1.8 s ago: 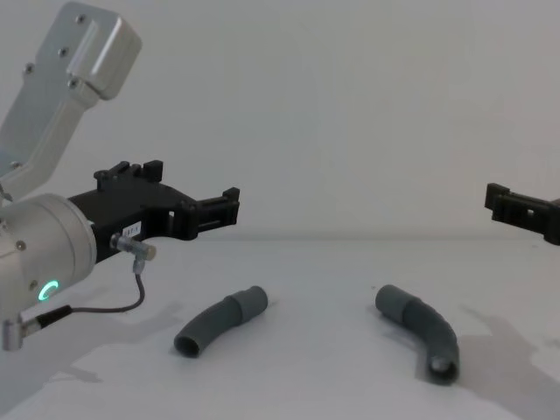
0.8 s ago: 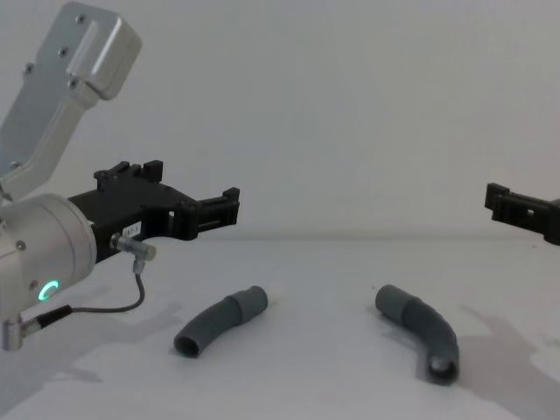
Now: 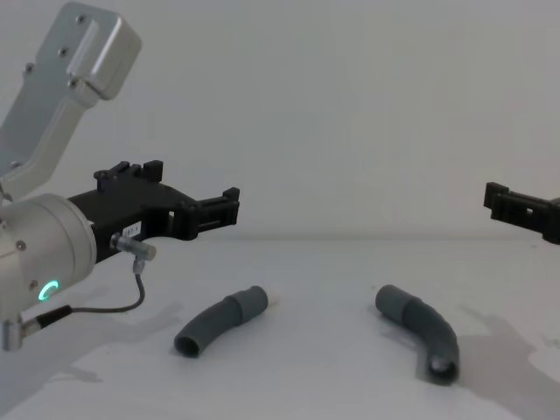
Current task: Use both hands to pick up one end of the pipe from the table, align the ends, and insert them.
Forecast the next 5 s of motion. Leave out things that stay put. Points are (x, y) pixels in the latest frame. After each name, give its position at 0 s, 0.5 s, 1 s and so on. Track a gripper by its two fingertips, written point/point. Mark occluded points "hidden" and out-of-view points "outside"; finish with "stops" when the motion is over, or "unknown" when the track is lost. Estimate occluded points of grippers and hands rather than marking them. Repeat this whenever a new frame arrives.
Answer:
robot's left gripper: (161, 168)/(234, 198) (164, 170)/(236, 200) (189, 196)/(257, 229) (204, 238)/(267, 273) (196, 268)/(255, 298) (208, 275)/(265, 304) (220, 279)/(275, 310) (223, 284)/(277, 316) stops
robot's right gripper: (489, 189)/outside (488, 190)/outside (460, 212)/(536, 186) (428, 239)/(498, 209) (409, 261)/(476, 232) (403, 281)/(467, 254) (398, 302)/(461, 274) (393, 324)/(455, 294) (388, 334)/(450, 303) (389, 334)/(442, 308) (403, 327)/(429, 315)

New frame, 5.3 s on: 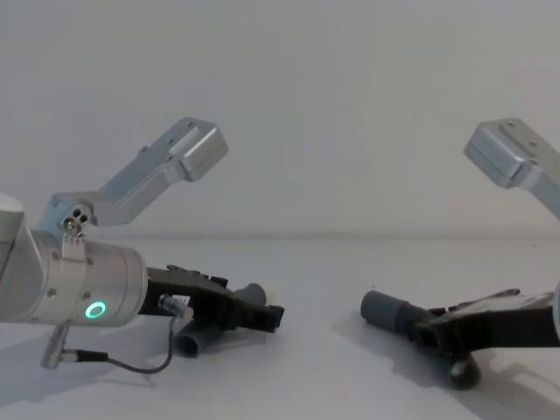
gray hose with white connector: (222, 318) (222, 318) (221, 317) (226, 312) (245, 277) (261, 234) (267, 202) (267, 175) (266, 160) (266, 157) (266, 155)
gray corrugated hose: (423, 332) (423, 332) (423, 332) (424, 325) (442, 293) (474, 252) (507, 212) (527, 187) (502, 204) (467, 215) (439, 205)
robot's left gripper: (224, 287)/(277, 318) (235, 293)/(267, 312) (240, 296)/(259, 308) (243, 294)/(263, 306) (271, 254)/(288, 269) (291, 215)/(304, 237) (300, 182)/(307, 210) (305, 153)/(306, 186) (307, 141)/(305, 176) stops
robot's right gripper: (409, 325)/(425, 317) (408, 325)/(424, 317) (408, 325)/(424, 317) (408, 323)/(424, 315) (423, 286)/(439, 276) (458, 246)/(473, 232) (498, 211)/(512, 192) (526, 183)/(539, 160) (498, 208)/(509, 184) (443, 238)/(451, 212) (426, 212)/(434, 187)

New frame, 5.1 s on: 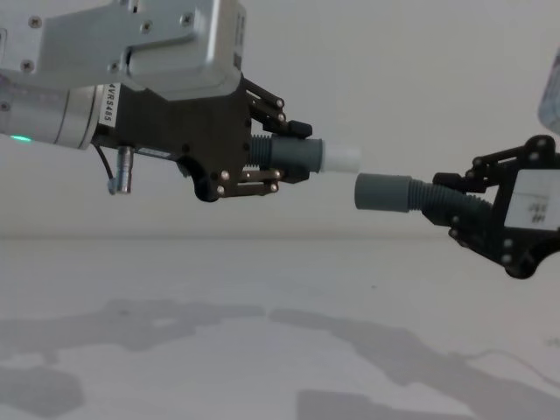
gray corrugated hose: (434, 203) (443, 199) (461, 181) (466, 172) (446, 172) (447, 167) (448, 161) (444, 161) (437, 163) (432, 162) (429, 163)
robot's right gripper: (427, 209)/(435, 185) (437, 205)/(445, 181) (455, 188)/(463, 164) (459, 180)/(467, 155) (438, 181)/(446, 156) (431, 173)/(439, 148) (440, 168)/(448, 143) (442, 171)/(450, 145) (432, 172)/(440, 145) (426, 169)/(434, 143) (424, 172)/(432, 146)

